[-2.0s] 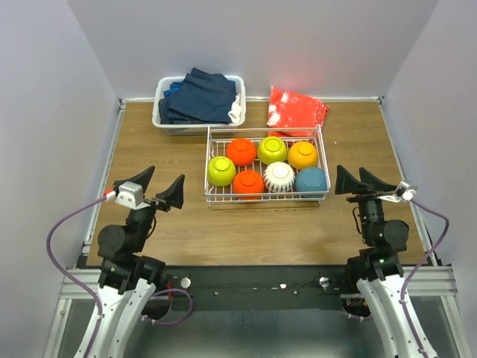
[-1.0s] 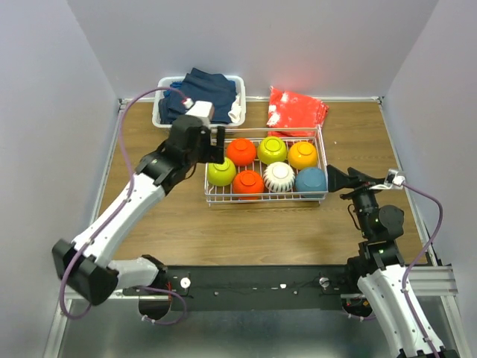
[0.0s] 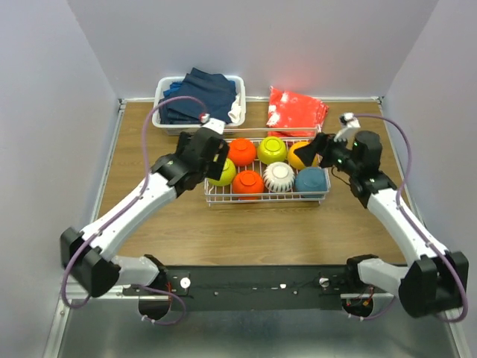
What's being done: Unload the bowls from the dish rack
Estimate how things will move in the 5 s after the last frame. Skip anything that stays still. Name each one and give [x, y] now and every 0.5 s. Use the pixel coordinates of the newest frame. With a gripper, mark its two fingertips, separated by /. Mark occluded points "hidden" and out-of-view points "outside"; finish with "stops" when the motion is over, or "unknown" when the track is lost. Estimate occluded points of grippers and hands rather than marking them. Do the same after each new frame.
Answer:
lime green bowl: [272, 151] [272, 151] hidden hidden hidden [274, 146] [271, 141] [259, 140] [245, 143] [238, 148] [230, 149]
robot's left gripper: [187, 158]/[213, 166] [159, 174]/[186, 172] [159, 169]/[186, 167] [159, 169]/[186, 167] [159, 169]/[186, 166] [159, 169]/[186, 167] [160, 168]/[187, 166] [170, 165]/[196, 165] [191, 151]/[214, 155] [212, 147]/[227, 150] [227, 147]/[227, 147]
robot's right gripper: [295, 150]/[313, 149] [258, 157]/[278, 142] [264, 164]/[278, 144] [260, 167]/[272, 147] [263, 163]/[274, 144] [265, 160]/[273, 145] [263, 155]/[273, 141] [251, 154]/[264, 143] [244, 150]/[255, 141] [243, 156]/[250, 147] [242, 159]/[246, 151]

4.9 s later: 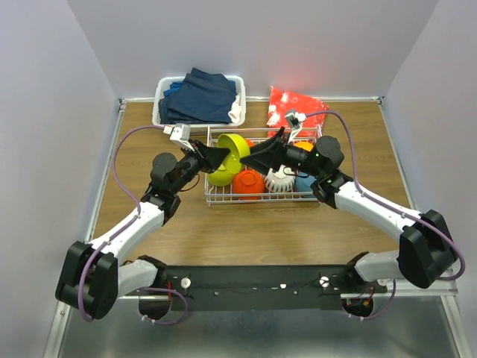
lime green bowl: [233, 151] [217, 141] [174, 141] [160, 169] [157, 166] stops
robot's left gripper: [225, 147]/[228, 148] [217, 143]/[217, 143] [158, 146]/[158, 146] [147, 176]/[147, 176] [139, 177]/[154, 165] [148, 153]/[173, 146] [149, 164]/[176, 161] [152, 163]/[180, 161] stops
robot's right gripper: [241, 159]/[246, 151] [244, 163]/[254, 151] [260, 164]/[277, 152] [262, 165]/[281, 153] [259, 168]/[278, 157] [249, 166]/[266, 156] [240, 154]/[259, 150] [243, 141]/[261, 146] [240, 146]/[255, 151] [239, 148]/[252, 153] [243, 146]/[254, 149]

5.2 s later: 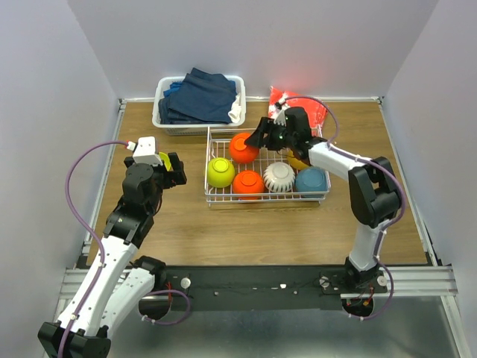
red-orange bowl: [244, 148] [246, 142] [243, 150] [241, 164] [239, 163] [231, 162] [228, 164] [227, 167] [217, 161] [186, 154] [182, 180]
robot's left gripper: [154, 164]/[181, 162] [155, 164]/[182, 162] [166, 163]/[192, 162] [174, 160]/[199, 159] [185, 151]/[210, 149] [201, 144]/[222, 141] [209, 161]/[222, 160] [216, 168]/[216, 168] [207, 159]/[207, 159] [167, 156]/[167, 156] [168, 184]/[168, 184]
robot's right gripper: [245, 143]/[257, 144] [250, 142]/[264, 135] [237, 157]/[249, 140] [232, 177]/[239, 163] [231, 176]/[235, 166] [224, 177]/[224, 168] [223, 178]/[222, 170] [217, 183]/[214, 177] [220, 183]/[217, 173] [227, 171]/[245, 153] [241, 166]/[265, 148]

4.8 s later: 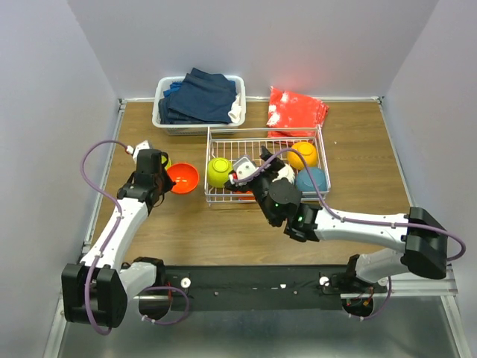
red-orange bowl: [182, 177] [182, 186] [177, 188] stops
lime green bowl: [220, 172] [220, 172] [220, 172] [220, 172] [220, 172] [220, 172] [222, 158] [222, 153] stops
robot's left gripper: [168, 181]/[168, 181] [170, 192]/[170, 192] [164, 198]/[166, 195] [149, 195]/[164, 178] [138, 173]/[163, 163] [139, 172]/[165, 164] [141, 172]/[167, 164] stops
robot's right gripper: [236, 165]/[260, 146] [249, 165]/[274, 149] [250, 168]/[274, 153] [245, 169]/[268, 155] [230, 167]/[251, 153] [217, 170]/[235, 156] [229, 157]/[249, 145] [232, 150]/[253, 140] [229, 136]/[247, 137] [223, 141]/[239, 149] [223, 147]/[239, 157]

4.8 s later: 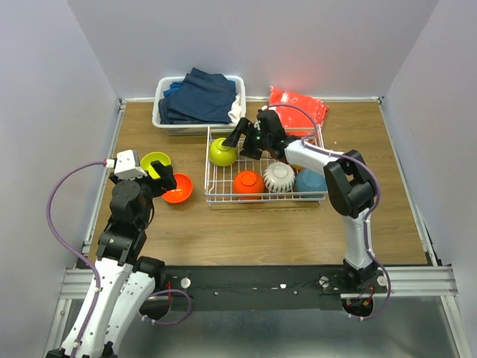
robot's left gripper: [143, 172]/[170, 165] [144, 172]/[170, 165] [144, 172]/[170, 165] [143, 172]/[170, 165] [143, 172]/[170, 165] [143, 172]/[170, 166] [143, 172]/[170, 166] [143, 172]/[169, 166] [143, 172]/[169, 166] [144, 173]/[170, 167] [163, 156]/[190, 155]
robot's right gripper: [224, 144]/[239, 154] [223, 147]/[239, 157] [224, 144]/[241, 153] [222, 145]/[237, 155] [221, 146]/[237, 157] [224, 141]/[238, 154] [224, 140]/[239, 153] [223, 143]/[237, 154] [224, 143]/[237, 154] [233, 144]/[236, 147] [236, 145]/[250, 149]

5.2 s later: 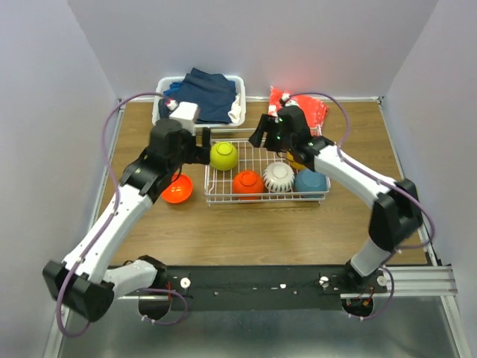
robot's left gripper: [183, 141]/[209, 147] [210, 147]/[228, 162] [210, 141]/[225, 157] [212, 132]/[226, 148] [217, 139]/[227, 161] [222, 146]/[229, 168] [221, 143]/[228, 165] [221, 144]/[227, 165] [221, 144]/[227, 163] [224, 144]/[230, 161] [226, 143]/[234, 159]
robot's right gripper: [250, 140]/[267, 143] [284, 155]/[303, 159] [290, 158]/[309, 162] [294, 156]/[316, 160] [298, 155]/[322, 161] [301, 156]/[326, 161] [301, 157]/[326, 163] stops

